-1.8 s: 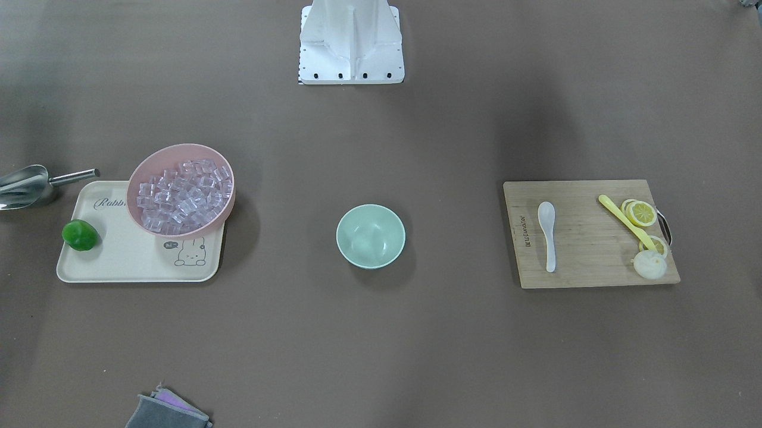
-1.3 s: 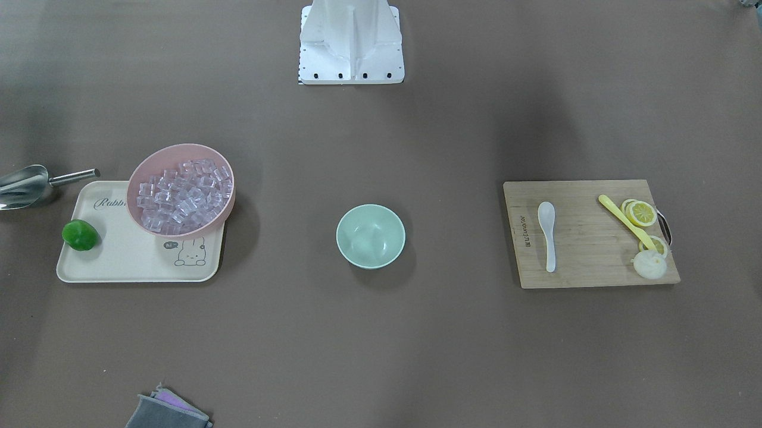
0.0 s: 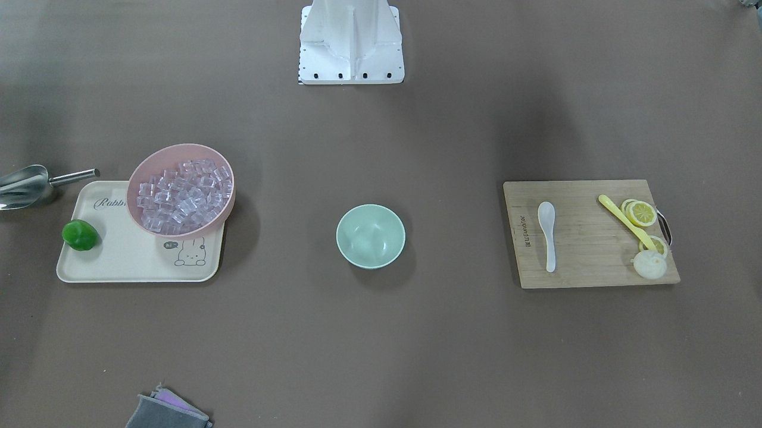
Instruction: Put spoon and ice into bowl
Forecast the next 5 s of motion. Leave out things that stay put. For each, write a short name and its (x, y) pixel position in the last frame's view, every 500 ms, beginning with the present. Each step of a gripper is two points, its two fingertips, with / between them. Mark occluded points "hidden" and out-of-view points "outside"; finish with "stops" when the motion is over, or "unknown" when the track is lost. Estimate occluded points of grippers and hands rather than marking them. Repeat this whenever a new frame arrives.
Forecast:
robot's left gripper: outside outside outside (761, 205)/(710, 198) (688, 221)/(639, 214) (588, 227)/(544, 221) (570, 238)/(527, 233) (568, 246)/(528, 240) (566, 248)/(533, 243) (559, 248)/(539, 246) (551, 248)/(544, 246)
robot's right gripper: outside outside outside outside outside (46, 189)/outside (111, 199)/(58, 211) (146, 200)/(95, 211) (153, 200)/(102, 211) stops

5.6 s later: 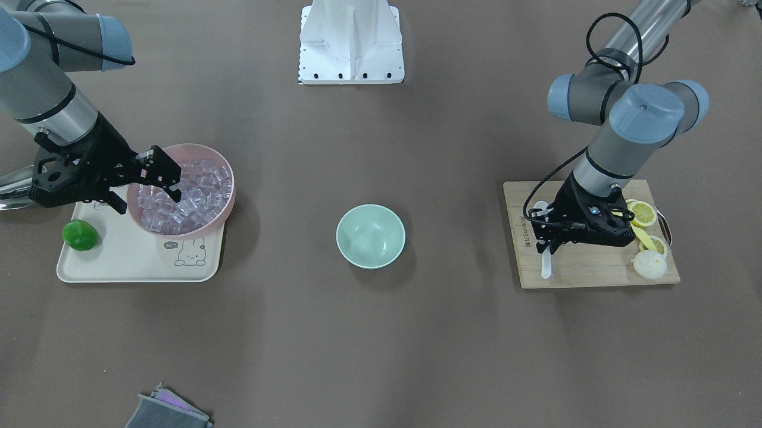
white spoon: (544, 237) (492, 230) (441, 224) (406, 223) (394, 226) (390, 229) (389, 229) (385, 229) (380, 229) (377, 236) (374, 244)
clear ice cube: (187, 200) (187, 200) (187, 200) (187, 200) (187, 200) (187, 200) (186, 202) (184, 201) (181, 198) (208, 199) (238, 201)
robot's left gripper: (547, 252)/(539, 251) (498, 253)/(490, 253) (443, 241)/(436, 241) (404, 240)/(397, 240) (397, 242)/(389, 242) (396, 245)/(389, 245) (395, 246)/(387, 246) (390, 247)/(382, 247) (386, 245)/(378, 245) (378, 250)/(370, 250) (394, 256)/(363, 253)
robot's right gripper: (178, 200)/(128, 211) (201, 199)/(154, 208) (205, 201)/(164, 209) (198, 202)/(160, 208) (203, 200)/(170, 205) (207, 201)/(179, 205) (197, 205)/(182, 208) (192, 205)/(180, 207) (189, 198)/(177, 201) (199, 198)/(186, 201) (217, 197)/(204, 200)

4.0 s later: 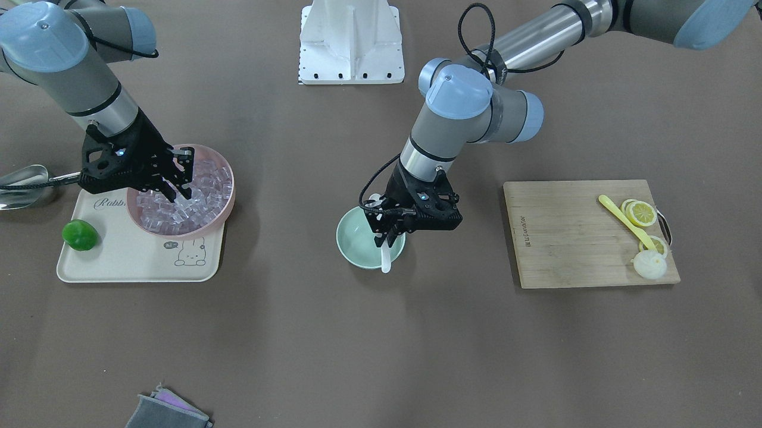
white spoon: (380, 229) (377, 237) (374, 245) (372, 250) (377, 249) stops
clear ice cube: (181, 197) (211, 199) (241, 201) (273, 206) (314, 224) (354, 242) (367, 247) stops
robot's left gripper: (385, 246)/(377, 246) (377, 250)/(370, 250) (399, 257)/(364, 254) (510, 268)/(464, 261) (605, 257)/(559, 247) (617, 253)/(570, 243) (623, 255)/(577, 245) (658, 249)/(611, 240) (756, 235)/(703, 226) outside/(728, 211) outside/(761, 188)
robot's right gripper: (190, 198)/(178, 201) (200, 198)/(187, 201) (221, 197)/(208, 199) (281, 202)/(269, 204) (344, 229)/(332, 230) (366, 233)/(347, 233) (369, 217)/(324, 219) (222, 203)/(167, 208) (63, 191)/(5, 201) outside outside

